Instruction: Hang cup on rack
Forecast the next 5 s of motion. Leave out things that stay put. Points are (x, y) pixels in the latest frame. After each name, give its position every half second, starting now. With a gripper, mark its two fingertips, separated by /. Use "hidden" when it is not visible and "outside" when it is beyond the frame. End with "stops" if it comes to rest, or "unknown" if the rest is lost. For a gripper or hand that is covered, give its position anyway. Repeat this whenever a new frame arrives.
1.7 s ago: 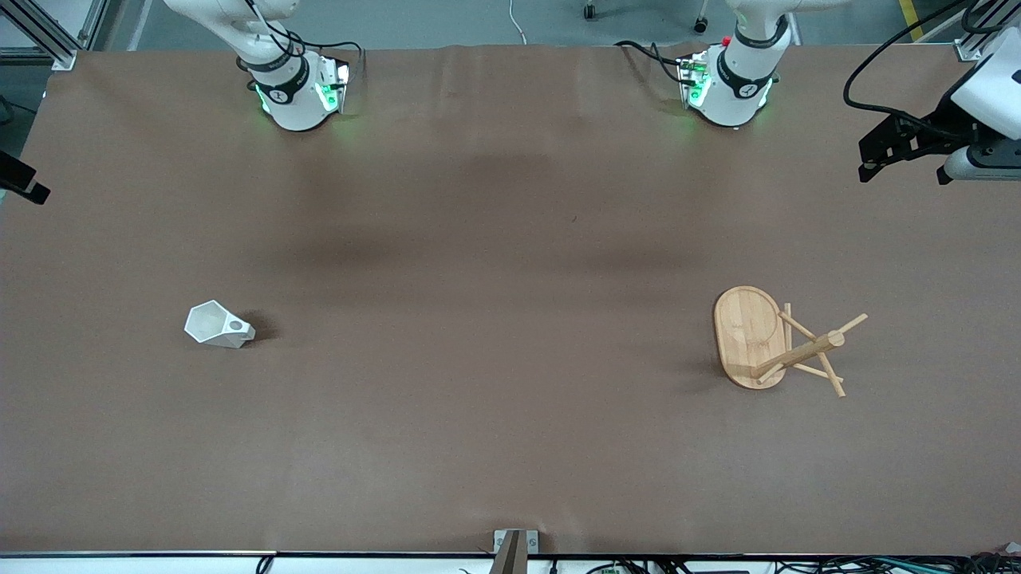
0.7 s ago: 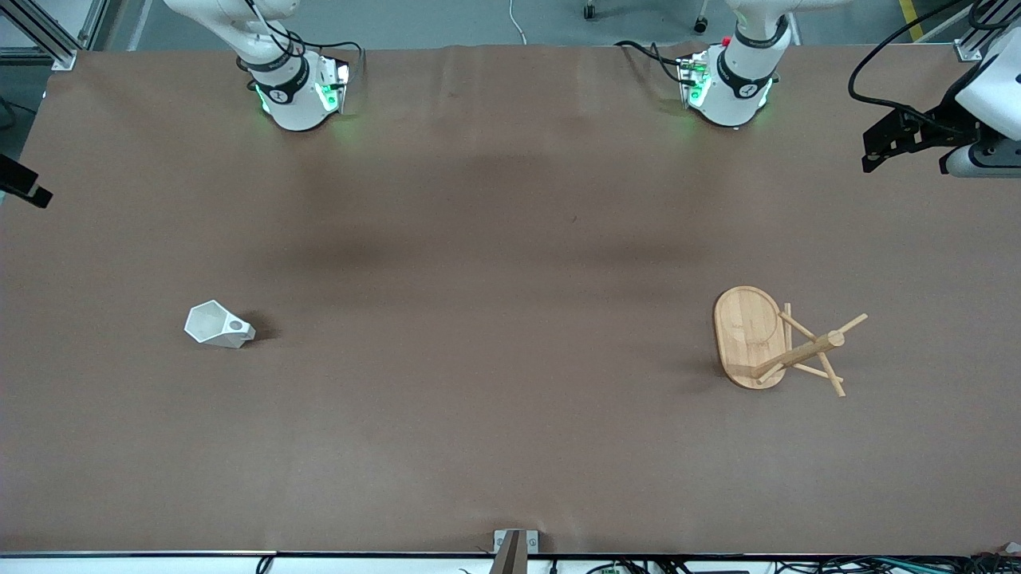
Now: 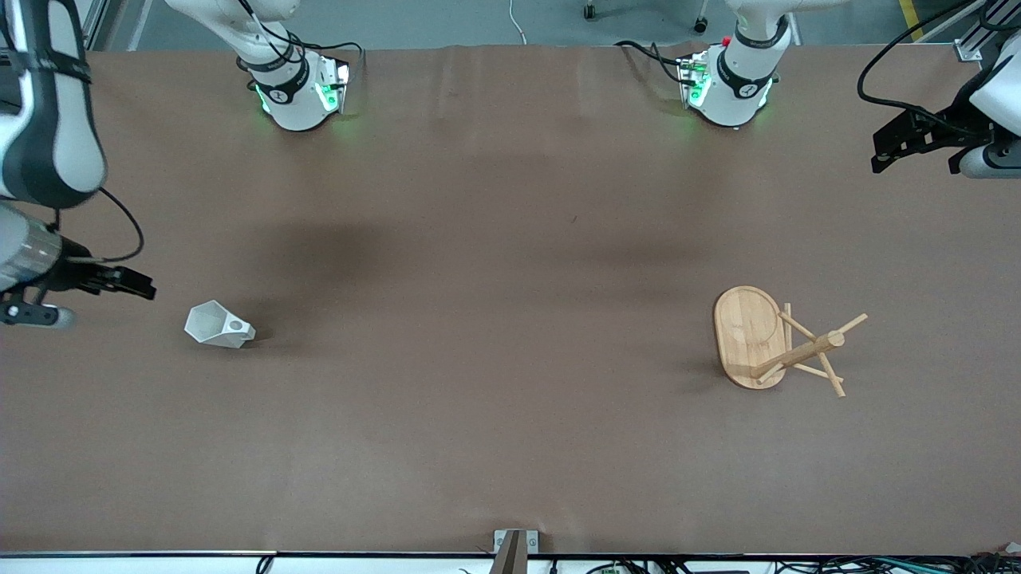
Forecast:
white faceted cup: (217, 325) (218, 325) (218, 325) (220, 325) (224, 323) (269, 312) (384, 280) (459, 247) (513, 222) (523, 208) (527, 199)
robot's left gripper: (877, 167)/(948, 168) (879, 166)/(950, 169) (877, 163)/(948, 166) (882, 162)/(953, 164) (887, 162)/(958, 164) (892, 163)/(962, 167) (835, 164)/(897, 178) (662, 137)/(717, 172) (546, 137)/(589, 185) (539, 166)/(568, 220) (525, 170)/(549, 223)
robot's right gripper: (99, 288)/(149, 293) (160, 316)/(203, 319) (185, 321)/(212, 323) (198, 328)/(200, 328) (195, 325)/(197, 325) (246, 318)/(248, 318) (371, 286)/(372, 285) (458, 252)/(459, 252) (506, 221)/(507, 221) (510, 215)/(511, 215) (517, 205)/(518, 204)

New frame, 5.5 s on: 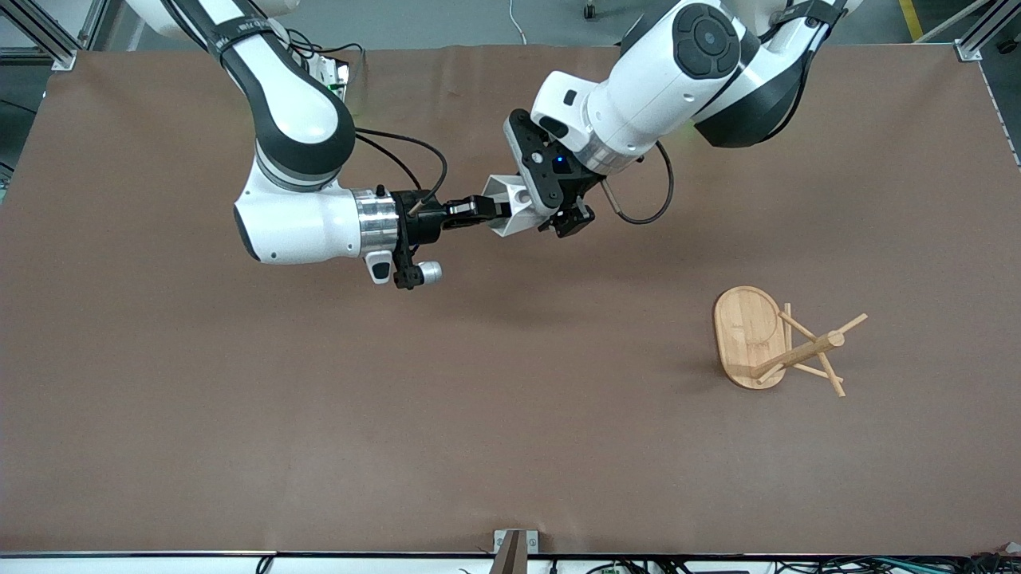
white faceted cup: (523, 204) (523, 206) (523, 208) (545, 223) (622, 256) (672, 271) (689, 271) (710, 283) (723, 293) (731, 300) (749, 307)
robot's left gripper: (524, 178)/(543, 225) (524, 180)/(542, 223) (524, 180)/(541, 223) (538, 193)/(558, 234) (620, 225)/(657, 257) (664, 243)/(704, 263) (676, 242)/(717, 259) (696, 253)/(734, 273) (722, 269)/(758, 289) (724, 274)/(760, 293) (741, 279)/(778, 297)
robot's right gripper: (513, 209)/(514, 208) (512, 210)/(513, 209) (507, 207)/(519, 202) (443, 238)/(472, 231) (286, 284)/(330, 289) (91, 275)/(147, 292) outside/(49, 212) outside/(52, 206) outside/(64, 202) stops

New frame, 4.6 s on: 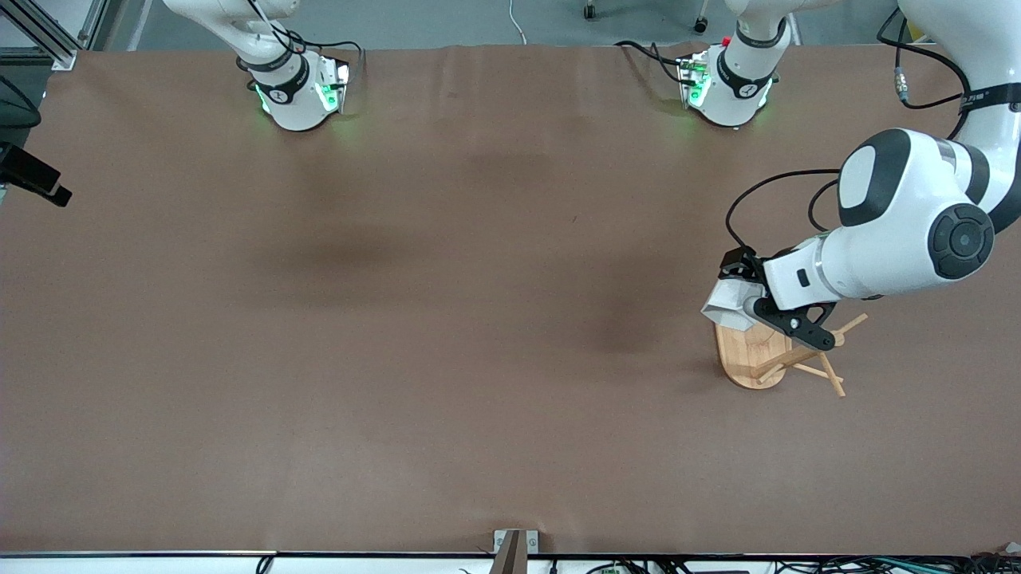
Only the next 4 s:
white faceted cup: (732, 301) (751, 308) (748, 317) (756, 320) (764, 329) (773, 338) (781, 347) stops
robot's left gripper: (725, 274)/(762, 294) (742, 279)/(778, 298) (739, 289)/(775, 308) (746, 292)/(782, 310) (746, 294)/(785, 313) (757, 298)/(803, 318) (786, 275)/(841, 290) (840, 249)/(904, 261) (878, 194)/(949, 205)

